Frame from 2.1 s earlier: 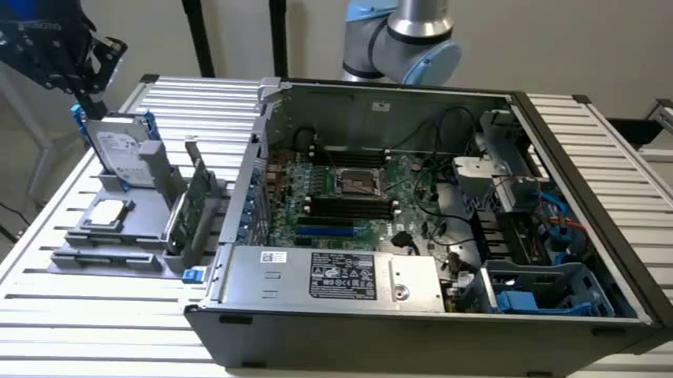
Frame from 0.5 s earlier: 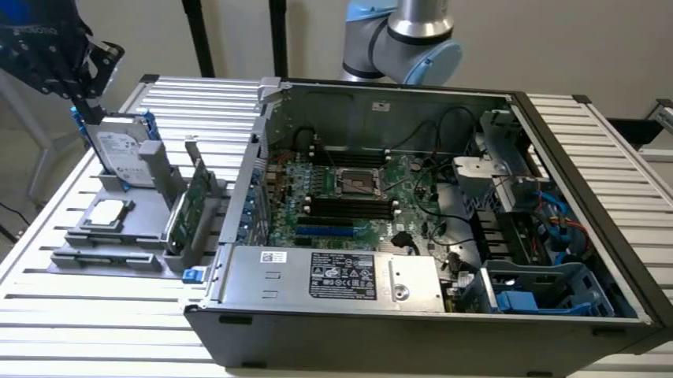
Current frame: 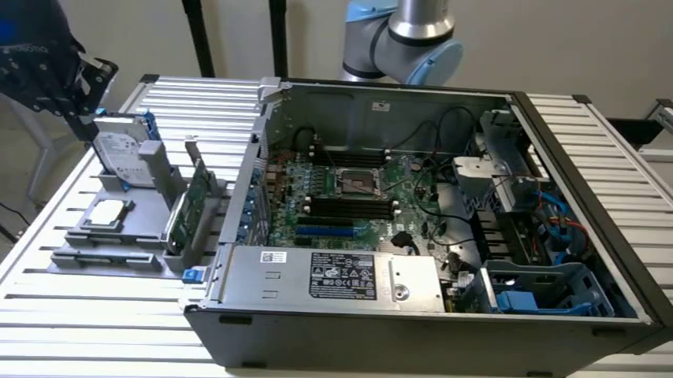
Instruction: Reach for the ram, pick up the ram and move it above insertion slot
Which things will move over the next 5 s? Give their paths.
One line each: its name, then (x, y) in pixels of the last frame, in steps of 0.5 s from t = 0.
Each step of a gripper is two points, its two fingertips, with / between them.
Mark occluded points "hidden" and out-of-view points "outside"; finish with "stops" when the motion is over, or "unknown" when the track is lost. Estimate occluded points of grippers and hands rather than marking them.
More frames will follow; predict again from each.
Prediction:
gripper: (93, 135)/(92, 135) (86, 153)/(86, 153) (79, 169)/(78, 169) (75, 175)/(74, 175) (75, 176)/(74, 176) stops

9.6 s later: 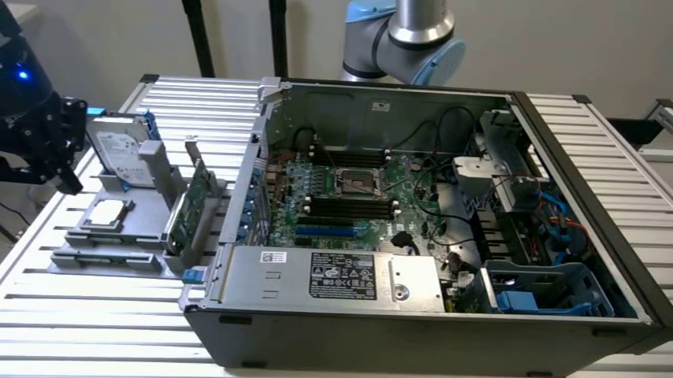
gripper: (73, 189)/(73, 190) (74, 190)/(73, 191) (74, 191)/(73, 192) (75, 192)/(74, 192) (77, 188)/(72, 197) (81, 183)/(68, 203) (84, 187)/(71, 208) (85, 193)/(73, 213) (87, 197)/(75, 218) (89, 202)/(77, 222) (91, 207)/(79, 227)

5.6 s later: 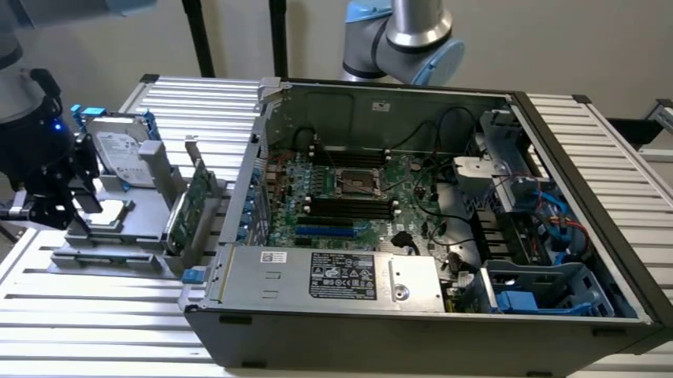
gripper: (94, 213)/(82, 233) (96, 218)/(85, 238) (98, 223)/(87, 243) (100, 228)/(90, 248) (102, 233)/(92, 253) (105, 237)/(95, 258) (107, 241)/(97, 261) (110, 245)/(100, 265) (112, 249)/(103, 269) stops

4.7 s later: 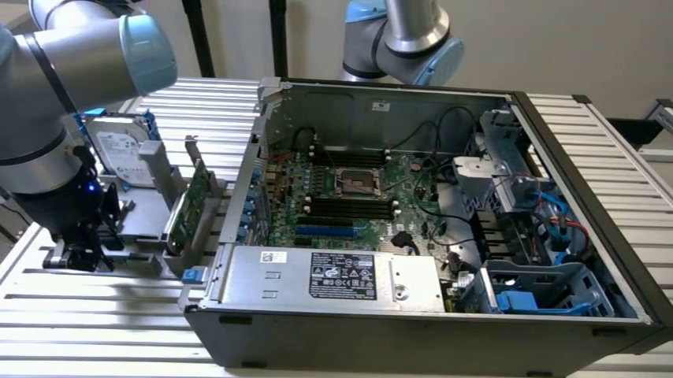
green RAM module: (103, 257) (103, 257) (103, 257) (103, 257) (101, 254) (99, 251) (96, 248) (94, 244) (92, 233) (89, 223) (87, 212)
gripper: (114, 251)/(105, 271) (114, 253)/(106, 270) (112, 258)/(108, 265) (111, 259)/(109, 263) (111, 260)/(109, 262) (110, 260)/(109, 262) (106, 253)/(105, 256) (100, 244)/(98, 247) (94, 234)/(93, 237) (92, 224)/(91, 226) (95, 212)/(93, 215)

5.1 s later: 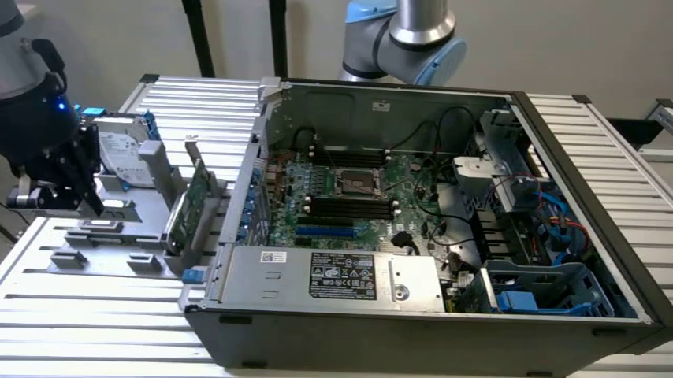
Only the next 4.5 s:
green RAM module: (86, 210) (87, 199) (89, 186) (95, 174) (114, 170) (135, 167) (156, 165) (177, 164) (199, 162) (221, 161)
gripper: (95, 210)/(94, 212) (98, 197)/(97, 200) (103, 184)/(101, 186) (114, 172)/(112, 174) (134, 168)/(133, 170) (156, 165)/(155, 167) (177, 162)/(176, 164) (198, 160)/(197, 162) (219, 159)/(218, 161) (240, 159)/(240, 161)

